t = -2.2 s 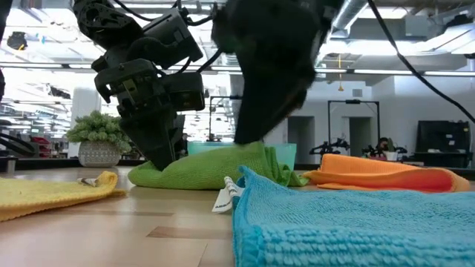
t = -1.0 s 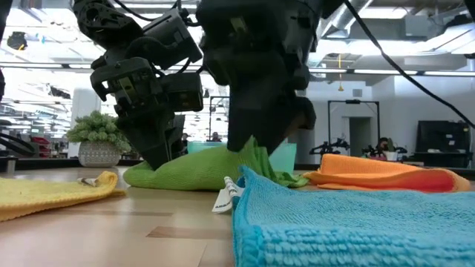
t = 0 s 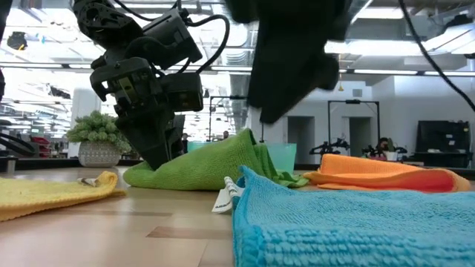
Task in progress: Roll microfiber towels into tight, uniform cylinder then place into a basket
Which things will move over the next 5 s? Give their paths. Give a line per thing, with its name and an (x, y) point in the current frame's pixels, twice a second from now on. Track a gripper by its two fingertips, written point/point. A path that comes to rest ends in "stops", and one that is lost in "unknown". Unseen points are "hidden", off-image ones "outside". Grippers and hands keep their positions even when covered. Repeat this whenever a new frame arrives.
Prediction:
green microfiber towel: (216, 165) (216, 165) (216, 165) (212, 177) (209, 176) (196, 174) stops
robot's left gripper: (156, 191)/(153, 189) (156, 191)/(153, 189) (156, 191)/(154, 189) (156, 191)/(154, 189) (153, 191)/(150, 189) (146, 193)/(144, 190) (147, 192)/(145, 190) (148, 193)/(146, 190) (148, 193)/(146, 190) (150, 192)/(148, 189) (154, 187)/(152, 185)
robot's right gripper: (252, 107)/(265, 123) (222, 118)/(233, 126) (217, 137)/(227, 141) (226, 186)/(235, 185) (221, 187)/(240, 189) (224, 186)/(236, 182) (222, 148)/(228, 149) (235, 153)/(238, 151) (229, 161)/(237, 161) (233, 183)/(240, 177) (230, 179)/(231, 179)

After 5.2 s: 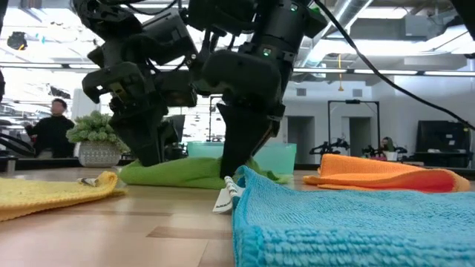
green microfiber towel: (199, 173) (180, 170) (169, 169) (152, 163) (151, 160) (156, 159) (165, 161) (169, 166) (172, 168) (178, 169) (188, 169)
robot's left gripper: (157, 177)/(155, 175) (149, 157)/(145, 156) (139, 135)/(135, 134) (116, 113)/(111, 112) (92, 112)/(82, 110) (91, 134)/(80, 133) (123, 145)/(115, 145) (144, 115)/(137, 114) (178, 126)/(171, 125) (206, 168)/(199, 168) (199, 182)/(193, 183)
robot's right gripper: (227, 180)/(228, 180) (209, 171)/(210, 172) (209, 173)/(210, 173) (180, 152)/(181, 154) (180, 152)/(182, 154) (167, 143)/(169, 146) (175, 147)/(178, 150) (191, 158)/(193, 160) (200, 164)/(202, 165) (216, 174)/(218, 175) (236, 182)/(238, 184)

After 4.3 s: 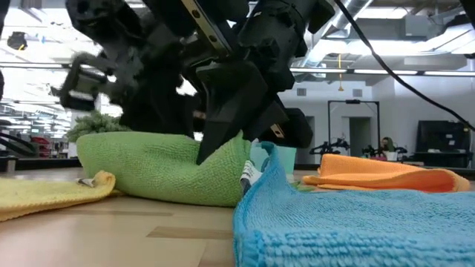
green microfiber towel: (174, 168) (184, 169) (191, 170) (189, 172) (189, 171) (188, 172) (195, 173) (193, 174) (184, 173) (177, 172) (174, 171)
blue microfiber towel: (355, 223) (356, 222) (357, 221) (367, 220) stops
robot's left gripper: (195, 154)/(187, 153) (208, 177)/(202, 177) (185, 171)/(179, 170) (180, 126)/(177, 125) (193, 159)/(190, 158) (215, 188)/(213, 188) (211, 199)/(210, 199) (203, 188)/(202, 188) (191, 146)/(190, 145) (145, 121)/(143, 120) (104, 105)/(100, 104)
robot's right gripper: (206, 167)/(208, 169) (229, 180)/(232, 182) (231, 179)/(234, 180) (241, 181)/(243, 182) (237, 182)/(239, 183) (232, 181)/(234, 183) (236, 178)/(238, 179) (226, 197)/(228, 198) (217, 191)/(219, 193) (202, 184)/(205, 186) (196, 180)/(198, 182)

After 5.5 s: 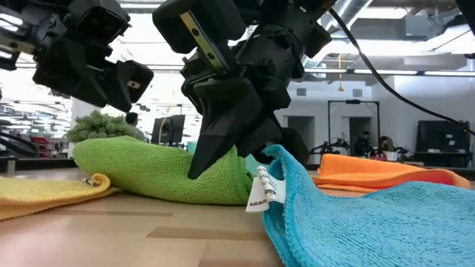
green microfiber towel: (174, 171) (171, 171) (174, 172) (184, 173) (192, 174) (198, 177) (203, 174) (208, 171) (209, 167) (212, 165) (213, 165)
robot's left gripper: (128, 110)/(106, 105) (116, 142)/(88, 142) (136, 151)/(113, 157) (148, 177)/(126, 183) (142, 177)/(141, 178) (154, 161)/(153, 161) (167, 153)/(167, 153) (166, 154)/(166, 154) (166, 154)/(166, 154) (170, 154)/(170, 154) (170, 155)/(170, 155)
robot's right gripper: (195, 179)/(197, 181) (190, 175)/(192, 177) (185, 171)/(188, 173) (180, 165)/(182, 168) (189, 172)/(192, 174) (185, 178)/(190, 182) (166, 163)/(202, 190) (167, 151)/(207, 181) (232, 109)/(259, 132) (273, 70)/(289, 95) (261, 28)/(287, 75)

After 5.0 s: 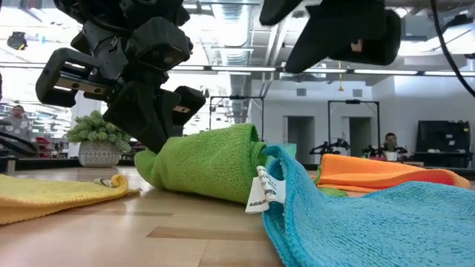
green microfiber towel: (213, 165) (222, 163) (228, 162) (230, 162) (230, 163) (229, 163) (227, 165) (226, 164) (224, 166) (222, 169) (218, 171)
robot's left gripper: (170, 155)/(170, 155) (179, 156)/(179, 156) (186, 156)/(186, 156) (188, 156)/(188, 156) (185, 159)/(185, 159) (185, 158)/(185, 158) (182, 160)/(182, 160) (179, 162)/(179, 162) (180, 162)/(180, 162) (180, 162)/(180, 162) (182, 164)/(175, 162)
robot's right gripper: (261, 28)/(287, 75) (280, 76)/(292, 95) (285, 95)/(286, 102) (270, 111)/(269, 115) (264, 139)/(268, 139) (260, 134)/(263, 131) (263, 168)/(265, 160) (246, 123)/(253, 124) (239, 150)/(246, 145) (245, 198)/(253, 186) (249, 190)/(249, 189)

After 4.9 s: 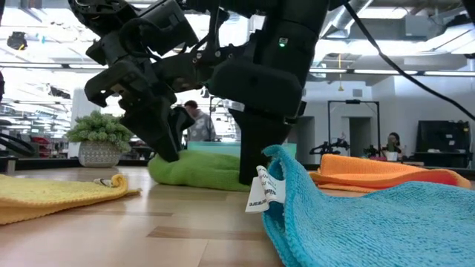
green microfiber towel: (220, 171) (211, 170) (201, 170) (192, 170) (183, 172) (168, 171) (157, 166) (157, 163) (156, 161) (165, 169) (174, 177)
robot's left gripper: (182, 163)/(177, 162) (182, 146)/(173, 144) (169, 122)/(158, 118) (152, 123)/(137, 119) (125, 134)/(104, 130) (112, 130)/(83, 128) (106, 122)/(72, 123) (126, 145)/(97, 151) (135, 165)/(105, 172) (137, 162)/(135, 163) (141, 164)/(139, 164)
robot's right gripper: (248, 193)/(251, 190) (248, 186)/(248, 186) (243, 176)/(243, 176) (212, 159)/(212, 159) (190, 177)/(190, 177) (155, 155)/(155, 155) (133, 137)/(134, 138) (126, 130)/(127, 131) (122, 126)/(123, 127) (146, 144)/(155, 154) (143, 131)/(165, 158)

